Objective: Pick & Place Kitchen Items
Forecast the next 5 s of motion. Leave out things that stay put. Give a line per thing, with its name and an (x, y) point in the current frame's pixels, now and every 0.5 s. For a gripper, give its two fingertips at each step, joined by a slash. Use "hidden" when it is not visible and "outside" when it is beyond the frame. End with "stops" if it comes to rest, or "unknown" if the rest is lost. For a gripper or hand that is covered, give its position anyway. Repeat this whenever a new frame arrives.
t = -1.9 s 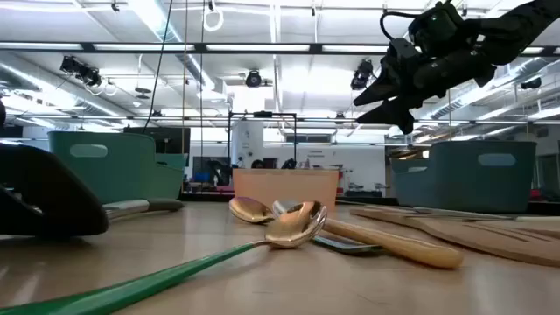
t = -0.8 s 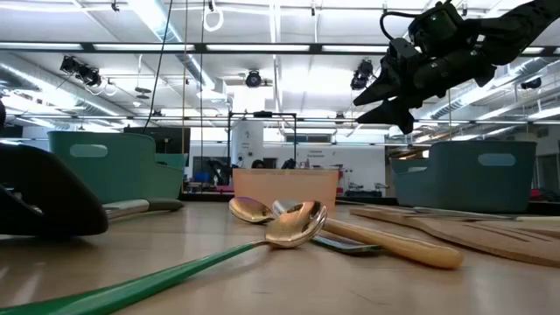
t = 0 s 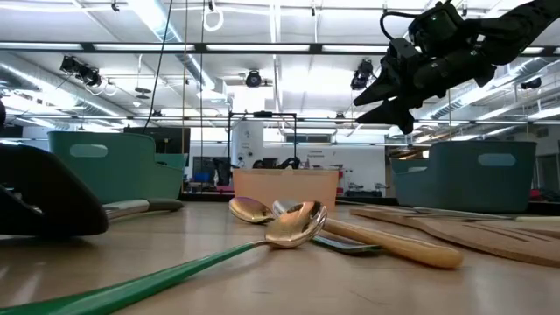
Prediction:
robot's right gripper: (354, 105)/(358, 123) (349, 38)/(343, 67) outside outside outside (430, 39)/(421, 66) (450, 153)/(446, 158) (447, 166)/(445, 166) (446, 169)/(445, 168) (455, 187)/(453, 184) (450, 186)/(448, 183)

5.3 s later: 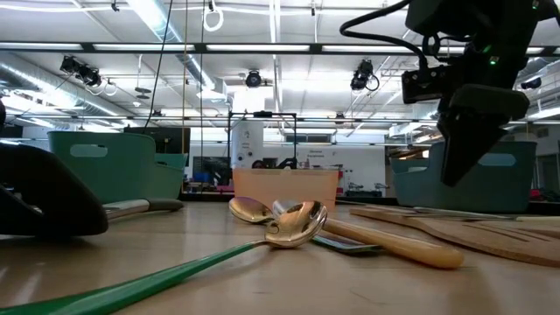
silver table knife: (431, 211) (431, 211) (431, 211) (431, 211) (431, 211) (432, 211) (432, 199) (396, 169) (351, 134) (313, 109) (305, 121)
robot's right gripper: (447, 186)/(446, 183) (449, 208)/(447, 205) (448, 213)/(445, 210) (449, 215)/(445, 212) (457, 231)/(453, 227) (461, 232)/(459, 231) (451, 215)/(449, 214) (402, 159)/(403, 160) (345, 127)/(348, 129) (316, 111)/(320, 114) (295, 120)/(298, 123)

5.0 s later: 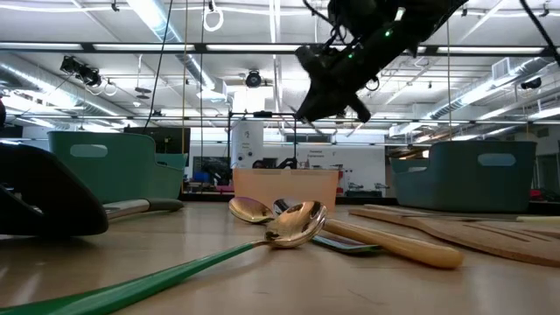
silver table knife: (305, 121) (293, 124) (299, 139) (303, 168) (303, 171) hidden hidden hidden hidden hidden hidden
robot's right gripper: (297, 119)/(301, 122) (291, 129)/(295, 131) (297, 141)/(301, 143) (298, 168)/(302, 170) (297, 170)/(302, 172) (294, 168)/(302, 172) (288, 140)/(291, 143) (333, 92)/(334, 96) (398, 74)/(397, 80) (527, 103)/(524, 108) (552, 132)/(544, 139)

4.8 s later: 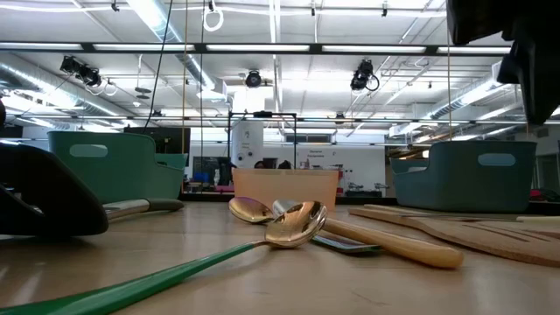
cream-handled knife: (512, 219) (512, 219) (512, 219) (512, 219) (512, 219) (512, 219) (511, 219) (501, 209) (480, 184) (452, 154) (374, 114)
robot's right gripper: (544, 118)/(538, 126) outside/(549, 155) outside/(553, 184) (558, 199)/(543, 192) outside outside outside outside (539, 213)/(535, 211) (464, 163)/(464, 163) (373, 120)/(376, 122)

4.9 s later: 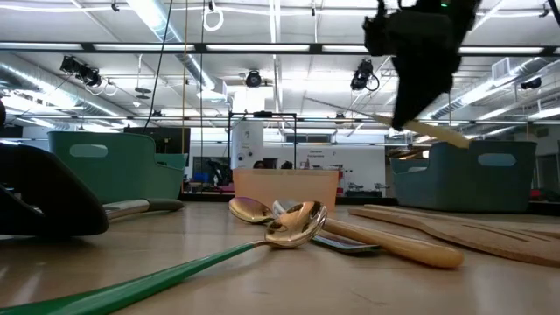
cream-handled knife: (388, 120) (318, 91) (311, 97) (303, 102) (296, 111) (295, 129) (296, 148) (295, 158) (295, 159) hidden hidden
robot's right gripper: (393, 128)/(395, 130) (316, 96)/(320, 99) (301, 88)/(305, 91) (298, 98)/(302, 100) (295, 119)/(299, 121) (297, 135)/(302, 136) (296, 156)/(300, 158) (296, 167)/(301, 169) (297, 168)/(301, 169) (292, 165)/(306, 169) (292, 130)/(300, 137)

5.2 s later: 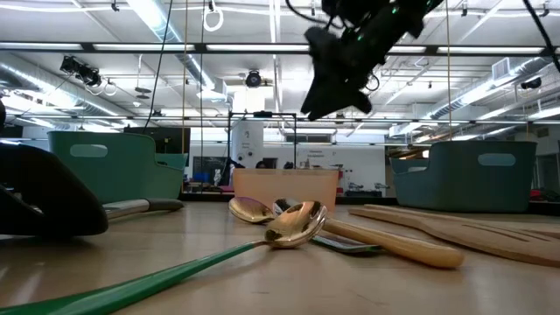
robot's right gripper: (304, 113)/(310, 120) (338, 72)/(343, 83) (414, 89)/(419, 99) (454, 125)/(461, 131) (455, 162)/(468, 167) (454, 175)/(468, 177) (459, 197)/(476, 197) (433, 204)/(456, 207) (441, 241)/(462, 237) (451, 240)/(468, 237) (459, 241)/(473, 238)

